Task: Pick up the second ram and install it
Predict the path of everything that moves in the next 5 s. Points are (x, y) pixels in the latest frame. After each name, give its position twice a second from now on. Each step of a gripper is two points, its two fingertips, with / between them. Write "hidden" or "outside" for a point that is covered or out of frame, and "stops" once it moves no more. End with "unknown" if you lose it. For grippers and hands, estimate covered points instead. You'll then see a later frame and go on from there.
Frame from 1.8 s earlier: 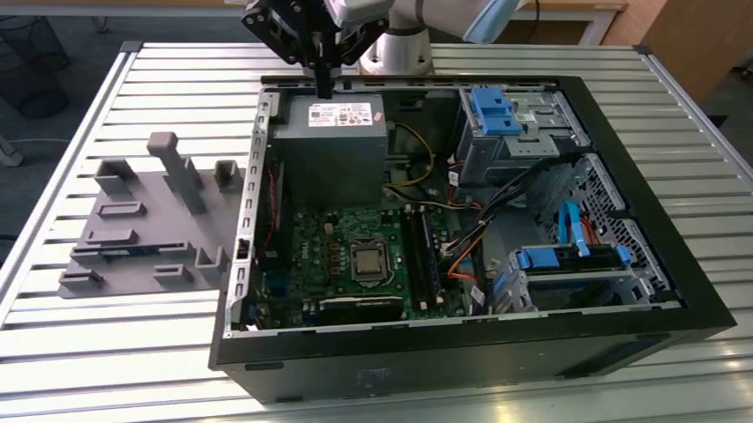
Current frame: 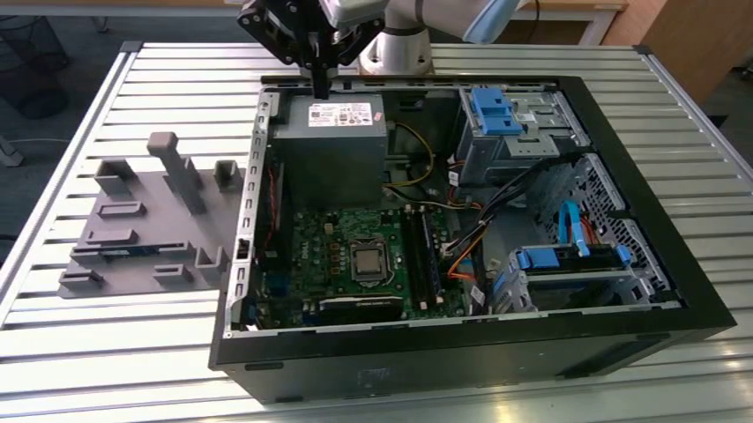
gripper: (324, 99)/(323, 99) (323, 99)/(322, 99) (320, 99)/(320, 99) (318, 99)/(317, 99) (316, 100)/(315, 100) (313, 100)/(313, 100) (312, 100)/(311, 100) stops

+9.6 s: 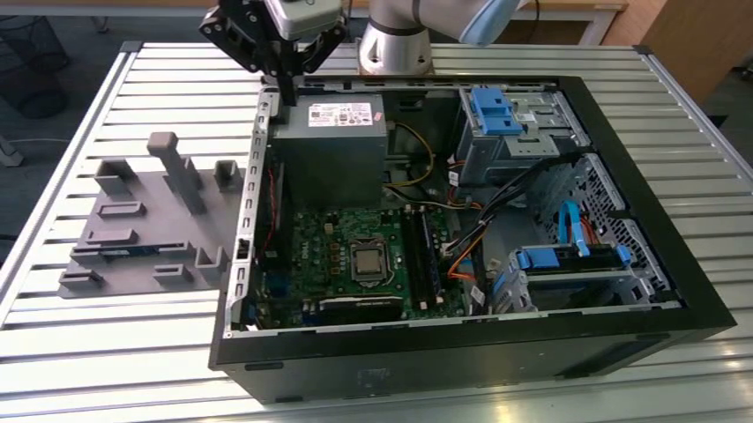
gripper: (293, 105)/(293, 105) (292, 106)/(291, 106) (290, 106)/(290, 106) (289, 107)/(288, 107) (287, 107)/(286, 107) (284, 107)/(283, 107) (281, 108)/(280, 108) (276, 108)/(276, 108) (273, 108)/(273, 108) stops

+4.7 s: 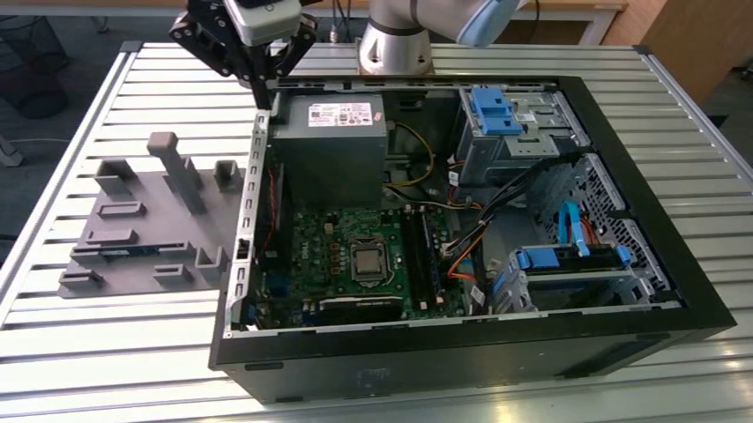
gripper: (269, 109)/(269, 109) (267, 109)/(266, 109) (264, 110)/(264, 110) (262, 110)/(261, 110) (260, 111)/(259, 111) (258, 111)/(257, 111) (256, 111)/(255, 111) (253, 112)/(252, 112) (249, 113)/(248, 113) (244, 113)/(244, 113) (237, 113)/(236, 113)

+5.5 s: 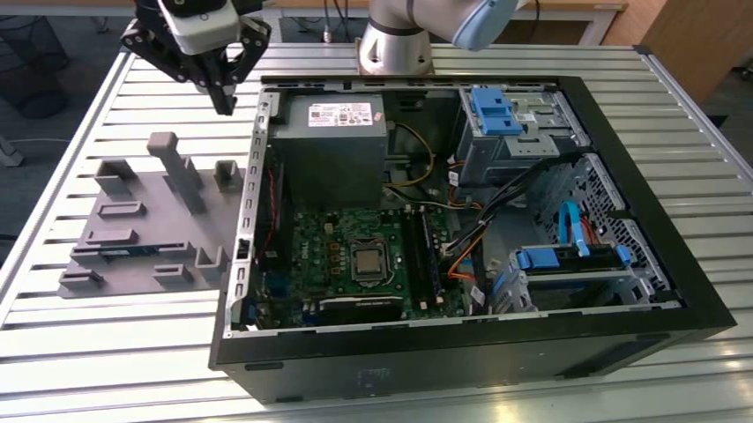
gripper: (231, 114)/(230, 114) (226, 114)/(225, 114) (221, 114)/(221, 114) (217, 115)/(216, 115) (212, 115)/(211, 115) (207, 116)/(206, 116) (202, 116)/(202, 116) (198, 116)/(197, 116) (194, 117)/(193, 117) (189, 117)/(189, 117) (185, 117)/(185, 117)

